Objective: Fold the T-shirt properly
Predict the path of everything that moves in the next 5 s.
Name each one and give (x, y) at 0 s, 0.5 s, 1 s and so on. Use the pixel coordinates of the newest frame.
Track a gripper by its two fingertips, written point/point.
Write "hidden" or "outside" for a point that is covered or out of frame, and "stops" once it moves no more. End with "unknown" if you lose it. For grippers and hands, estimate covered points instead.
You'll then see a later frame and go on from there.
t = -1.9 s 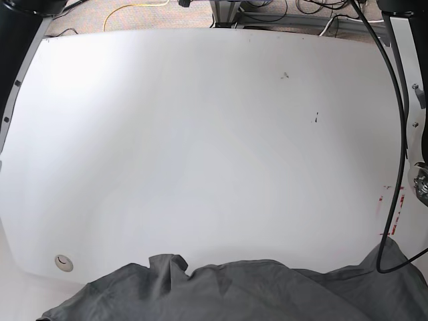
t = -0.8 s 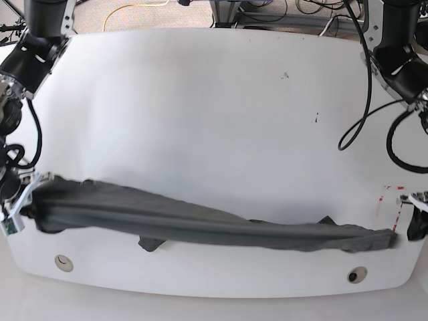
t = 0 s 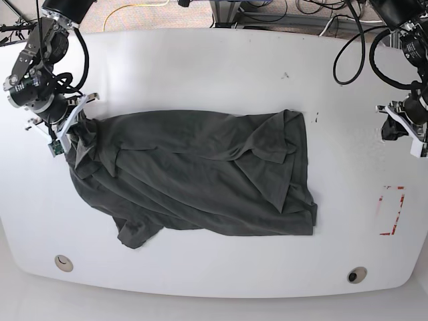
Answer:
dark grey T-shirt: (193, 173) (193, 173) (193, 173) (193, 173) (193, 173) (193, 173) (193, 173) (193, 173) (193, 174) (198, 169) (203, 167)
robot's left gripper: (386, 144)/(386, 144) (337, 141)/(326, 137) (303, 143)/(287, 138) (283, 154)/(268, 149) (298, 167)/(282, 161) (317, 146)/(300, 141) (301, 154)/(285, 153) (286, 163)/(273, 164) (279, 171)/(279, 171) (290, 151)/(290, 151) (321, 169)/(321, 169)
robot's right gripper: (81, 133)/(80, 134) (82, 132)/(82, 132) (82, 132)/(82, 132) (82, 133)/(81, 133) (82, 136)/(81, 137) (82, 139)/(81, 139) (81, 139)/(81, 140) (82, 139)/(81, 140) (81, 139)/(80, 140) (76, 139)/(76, 139) (67, 148)/(66, 148)

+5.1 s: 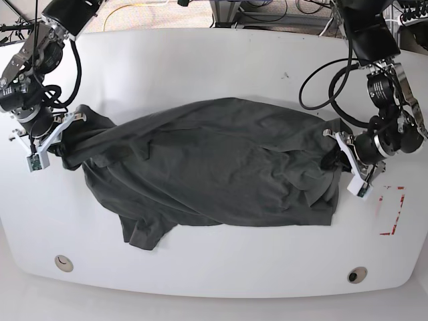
dark grey T-shirt: (204, 167) (221, 211) (213, 255) (187, 284) (207, 284) (199, 211) (217, 160) (221, 142) stops
robot's left gripper: (325, 177)/(324, 177) (362, 259)/(361, 259) outside outside outside (361, 234)/(360, 234) (353, 143)/(353, 143) (367, 119)/(359, 117) (377, 126)/(362, 122) (341, 104)/(329, 95) (365, 109)/(350, 98)
robot's right gripper: (64, 156)/(64, 157) (52, 212)/(51, 213) (36, 280)/(35, 280) outside outside (28, 222)/(27, 222) (68, 130)/(67, 130) (79, 102)/(78, 103) (84, 99)/(83, 99) (84, 100)/(84, 100) (89, 100)/(88, 100)

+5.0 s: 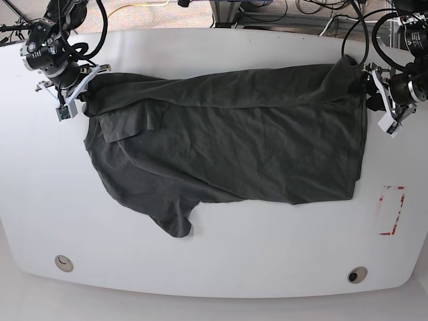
robot's left gripper: (365, 109)/(350, 98) (366, 104)/(349, 95) (362, 104)/(345, 97) (367, 107)/(350, 100) (364, 103)/(347, 96) (356, 100)/(349, 97) (349, 103)/(342, 98) (357, 101)/(342, 92) stops

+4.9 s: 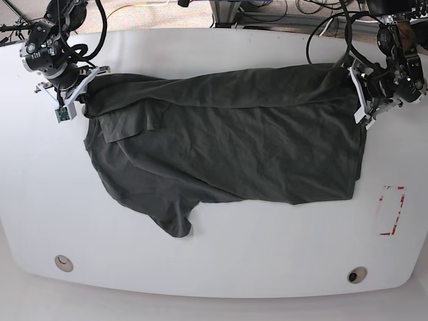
robot's left gripper: (357, 101)/(342, 91) (357, 103)/(342, 94) (350, 98)/(348, 97) (351, 109)/(350, 108) (361, 116)/(360, 115) (370, 140)/(369, 140) (372, 146)/(371, 146) (366, 161)/(365, 160) (368, 170)/(367, 170) (374, 144)/(373, 143) (370, 126)/(363, 120)
robot's right gripper: (88, 102)/(87, 102) (88, 102)/(87, 102) (88, 102)/(87, 102) (88, 102)/(87, 102) (86, 108)/(85, 109) (85, 112)/(84, 112) (76, 117)/(76, 117) (77, 115)/(77, 115) (80, 109)/(79, 109) (83, 103)/(82, 103) (91, 93)/(59, 96)

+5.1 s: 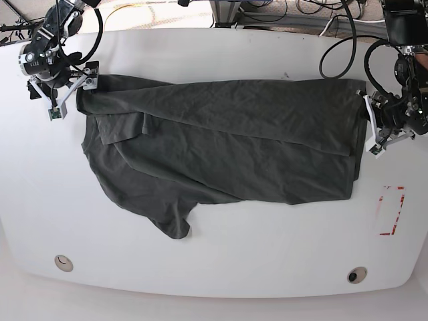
dark grey T-shirt: (219, 144) (219, 144) (219, 144) (219, 143) (219, 143) (219, 143) (219, 143) (219, 138) (219, 125) (219, 111) (221, 106)
robot's left gripper: (368, 126)/(360, 120) (329, 125)/(319, 116) (332, 104)/(322, 95) (346, 101)/(336, 93) (361, 112)/(350, 104) (380, 117)/(359, 106) (376, 108)/(356, 99) (356, 108)/(349, 104) (352, 95)/(351, 94) (366, 68)/(364, 68) (375, 65)/(368, 61)
robot's right gripper: (91, 93)/(56, 96) (91, 109)/(55, 111) (92, 93)/(70, 93) (95, 83)/(77, 84) (96, 85)/(78, 86) (96, 85)/(78, 86) (96, 85)/(78, 86) (94, 85)/(79, 86) (89, 81)/(86, 81) (87, 60)/(84, 60) (95, 53)/(67, 57)

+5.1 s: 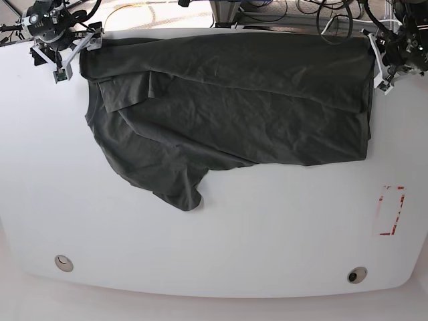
robot's left gripper: (381, 65)/(370, 58) (384, 81)/(369, 70) (385, 87)/(370, 77) stops
robot's right gripper: (95, 57)/(62, 63) (102, 85)/(69, 91) (125, 111)/(92, 122) (128, 108)/(98, 116) (127, 105)/(105, 111) (120, 107)/(111, 109) (121, 106)/(108, 110) (116, 105)/(113, 106) (112, 109)/(111, 109) (109, 115)/(108, 116) (109, 116)/(108, 116)

